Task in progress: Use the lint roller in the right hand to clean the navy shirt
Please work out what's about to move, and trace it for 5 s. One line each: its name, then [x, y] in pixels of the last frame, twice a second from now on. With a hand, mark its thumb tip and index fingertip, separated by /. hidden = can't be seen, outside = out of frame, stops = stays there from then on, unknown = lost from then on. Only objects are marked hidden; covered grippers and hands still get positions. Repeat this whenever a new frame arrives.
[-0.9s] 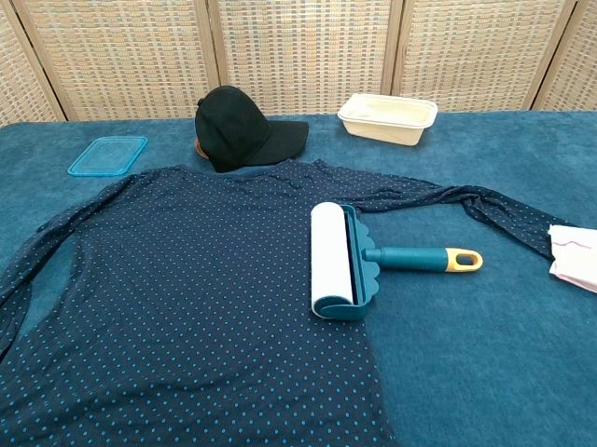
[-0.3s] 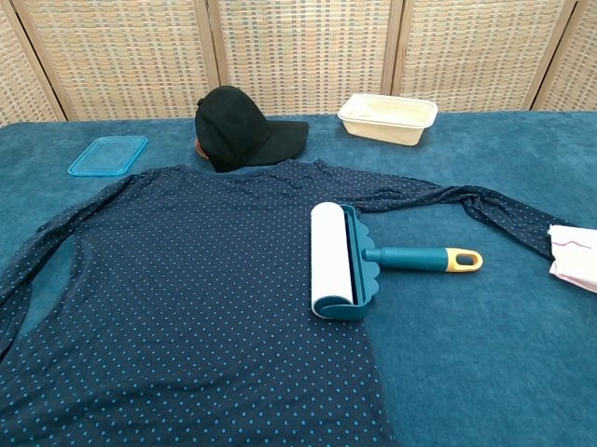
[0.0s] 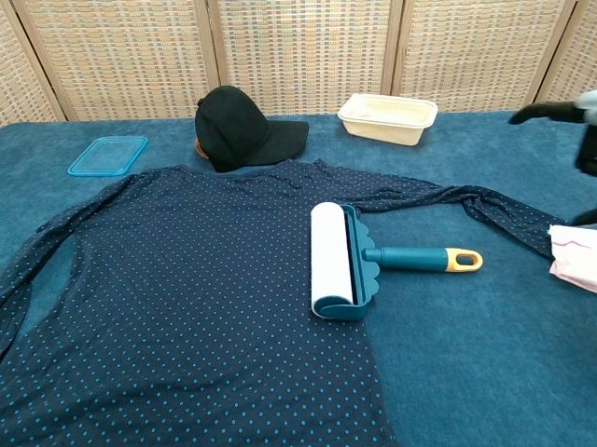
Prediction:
teal lint roller with white roll: [366, 261] [366, 261] [366, 261] [366, 261] [367, 262] [347, 236] [286, 246] [257, 255] [317, 239] [338, 231] [274, 258]
right robot hand: [569, 223]/[510, 122] [433, 268]/[396, 208] [419, 266]/[396, 231] [417, 276]/[396, 242] [412, 276]/[400, 252] [396, 248]/[383, 224] [333, 231]/[315, 212] [303, 223]/[281, 207] [360, 206]/[338, 187] [382, 202]/[361, 184] [320, 240]/[298, 222]

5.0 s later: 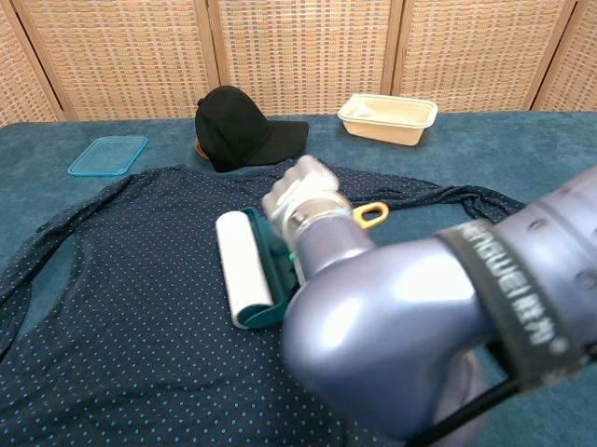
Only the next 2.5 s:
teal lint roller with white roll: [274, 258] [238, 270] [315, 235] [360, 219] [356, 227] [355, 228]
right robot hand: [320, 240]/[298, 222] [283, 251]/[261, 233] [354, 209]/[331, 193] [399, 185]/[364, 154] [441, 174]/[387, 105] [497, 156]/[437, 63]

